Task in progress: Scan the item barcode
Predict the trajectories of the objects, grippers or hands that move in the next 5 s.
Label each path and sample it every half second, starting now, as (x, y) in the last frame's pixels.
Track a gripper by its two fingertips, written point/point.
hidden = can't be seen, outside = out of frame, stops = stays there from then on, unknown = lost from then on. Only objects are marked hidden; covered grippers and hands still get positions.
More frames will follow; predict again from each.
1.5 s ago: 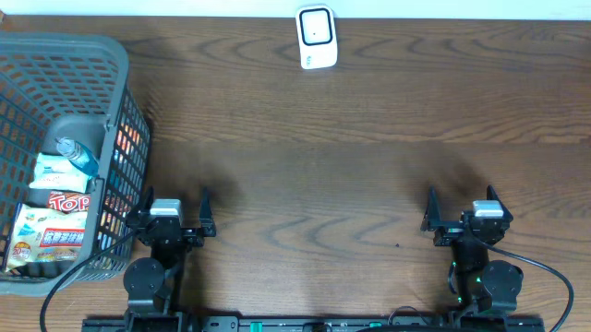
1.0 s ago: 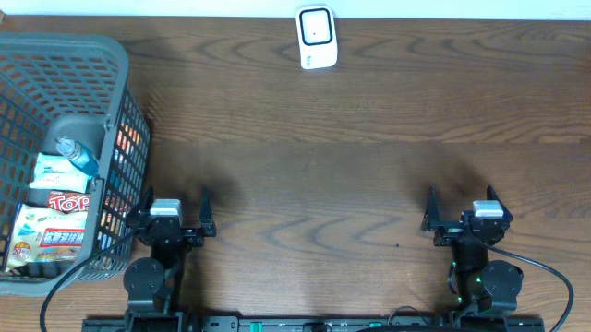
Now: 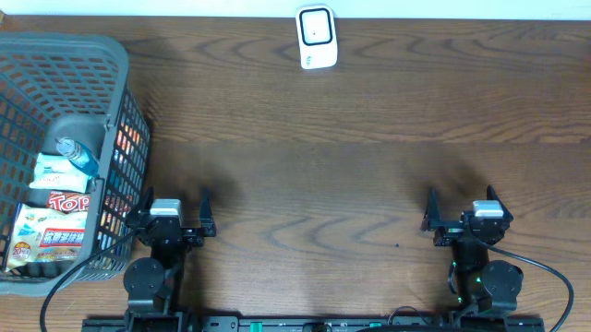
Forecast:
robot's left gripper: (155, 188)/(205, 189) (155, 188)/(205, 189) (155, 188)/(205, 189) (155, 188)/(205, 189) (155, 188)/(204, 189) (154, 188)/(204, 189) (162, 183)/(212, 189) (161, 167)/(213, 177) (179, 97)/(227, 107) (222, 99)/(256, 112) (205, 82)/(239, 87)

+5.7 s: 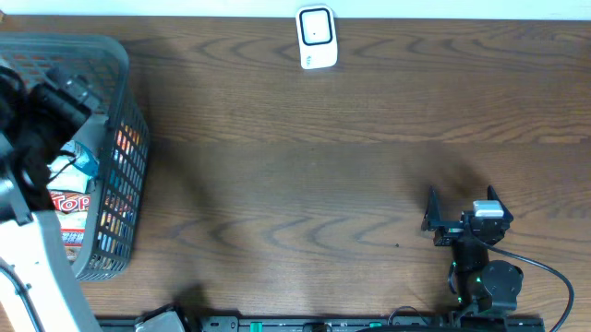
blue mouthwash bottle: (78, 157) (78, 157) (78, 157) (78, 158) (76, 160) (48, 125) (130, 96) (234, 115) (265, 136) (273, 139) (281, 141)
robot's left gripper: (49, 123)/(85, 81) (30, 169)/(61, 125) (51, 176)/(85, 140) (68, 166)/(84, 150) (67, 163)/(80, 151) (8, 122)/(19, 104) (94, 80)/(105, 65) (227, 96)/(243, 88) (255, 126)/(269, 116) (266, 136)/(277, 126) (267, 139)/(277, 127)

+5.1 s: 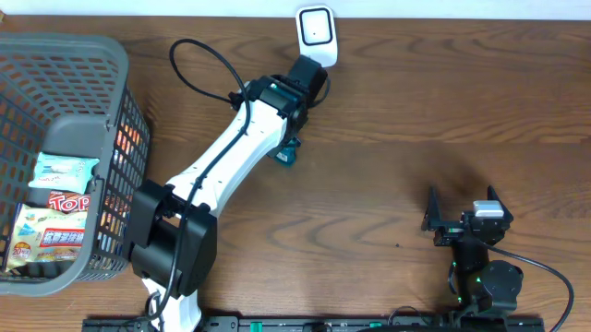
robot's left gripper: (267, 140)/(277, 129) (261, 149)/(281, 128) (247, 122)/(283, 90) (137, 106)/(177, 60) (67, 147)/(102, 94) (24, 166)/(49, 107) (23, 191)/(44, 136) (50, 206)/(67, 164) (64, 200)/(80, 163) (68, 193)/(80, 164) (64, 190)/(71, 172)

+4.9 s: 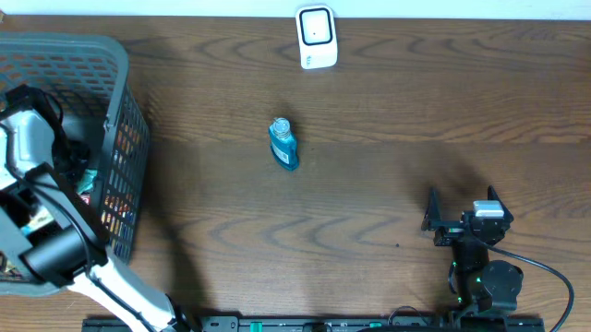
light teal wipes pack: (66, 178) (66, 180) (66, 180) (66, 178) (56, 167) (68, 152) (177, 147) (286, 143) (340, 157) (334, 176) (334, 176)
robot's left gripper: (68, 193)/(77, 174) (13, 177)/(24, 129) (52, 198)/(69, 157) (61, 195)/(76, 161) (66, 190)/(74, 173) (14, 144)/(19, 119) (190, 76)/(204, 60) (316, 109)/(336, 101) (342, 138)/(363, 134) (330, 149)/(351, 146) (291, 114)/(344, 114)

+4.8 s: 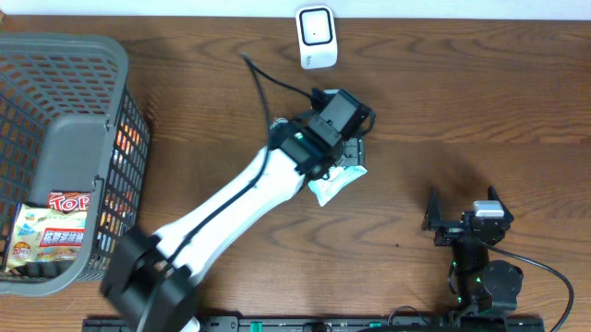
pale yellow snack bag: (52, 237) (52, 237) (52, 237) (52, 237) (52, 237) (52, 237) (52, 237) hidden (11, 134) (139, 86) (362, 109)
robot's left gripper: (322, 145)/(355, 144) (179, 94)/(237, 75) (71, 139)/(117, 96) (54, 140)/(93, 96) (34, 217)/(50, 167) (65, 255)/(80, 209) (65, 270)/(76, 225) (91, 245)/(92, 238) (9, 161)/(9, 156) (159, 81)/(161, 81) (387, 129)/(390, 131)

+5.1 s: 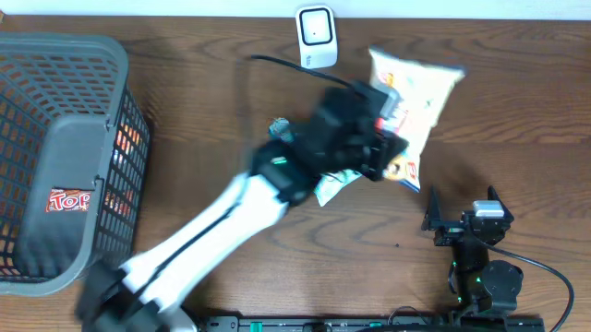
pale yellow snack bag: (410, 118) (388, 156) (380, 160) stops
red TOP candy bar: (81, 201) (81, 201) (81, 201) (81, 201) (81, 201) (81, 201) (81, 201) (81, 201) (92, 173) (106, 138) (117, 110)
robot's left gripper: (401, 143)/(404, 145) (380, 170)/(395, 173) (366, 156)/(409, 162) (273, 122)/(324, 121) (123, 88)/(183, 69) (25, 183)/(52, 131) (72, 210)/(95, 171) (90, 217)/(107, 182) (96, 214)/(97, 213) (42, 151)/(42, 149) (176, 123)/(177, 122)

